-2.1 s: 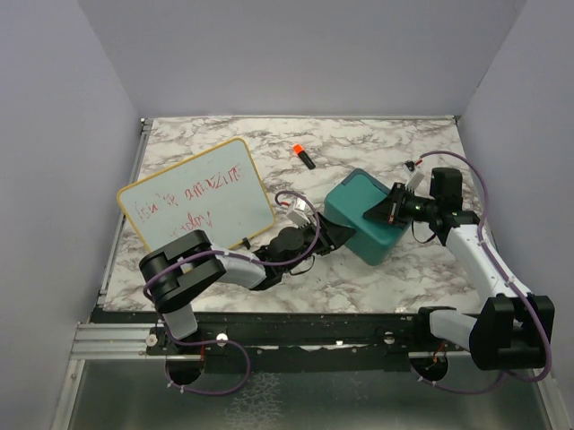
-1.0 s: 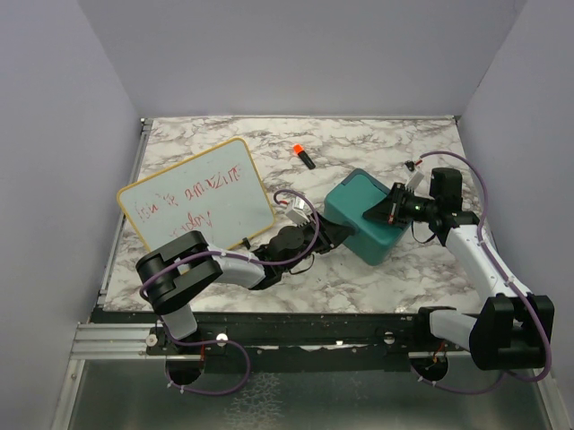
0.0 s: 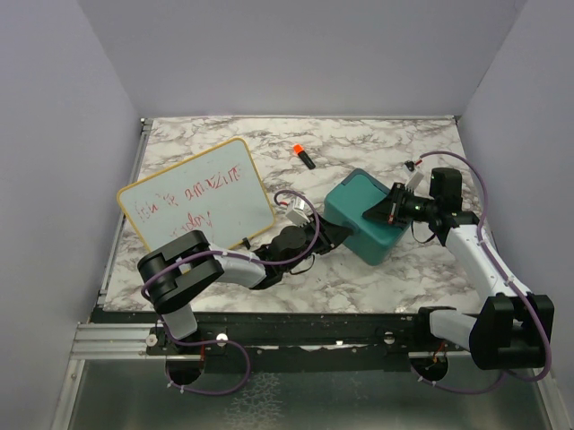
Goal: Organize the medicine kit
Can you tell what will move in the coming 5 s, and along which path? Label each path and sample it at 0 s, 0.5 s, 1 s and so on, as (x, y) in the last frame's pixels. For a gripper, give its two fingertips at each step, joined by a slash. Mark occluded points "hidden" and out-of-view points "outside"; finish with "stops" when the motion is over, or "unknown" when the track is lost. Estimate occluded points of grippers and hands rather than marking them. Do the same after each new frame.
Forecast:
robot's left gripper: (345, 231)/(350, 228) (345, 231)/(350, 229) (343, 232)/(348, 230) (338, 229)/(349, 225) (341, 225)/(353, 222) (344, 226)/(354, 223) (344, 226)/(354, 223) (342, 228)/(352, 225) (335, 233)/(349, 231) stops

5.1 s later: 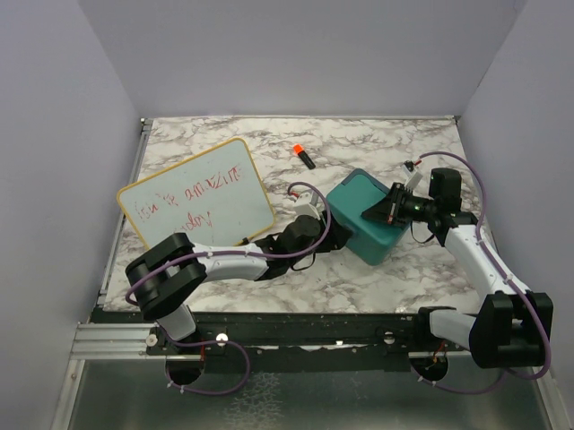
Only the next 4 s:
teal medicine kit box: (367, 217) (367, 216) (368, 216) (377, 209) (383, 204) stops
robot's left gripper: (335, 232)/(349, 231) (333, 233)/(347, 232) (333, 235)/(348, 234) (347, 226)/(362, 225) (361, 220)/(376, 220) (317, 204)/(342, 208) (249, 209)/(277, 217) (245, 223)/(272, 231) (249, 223)/(277, 231)
robot's right gripper: (363, 215)/(363, 215) (363, 215)/(363, 215) (363, 214)/(365, 215) (375, 202)/(382, 205) (386, 196)/(395, 199) (380, 205)/(393, 209) (378, 211)/(400, 212) (373, 221)/(391, 221) (373, 221)/(391, 221)

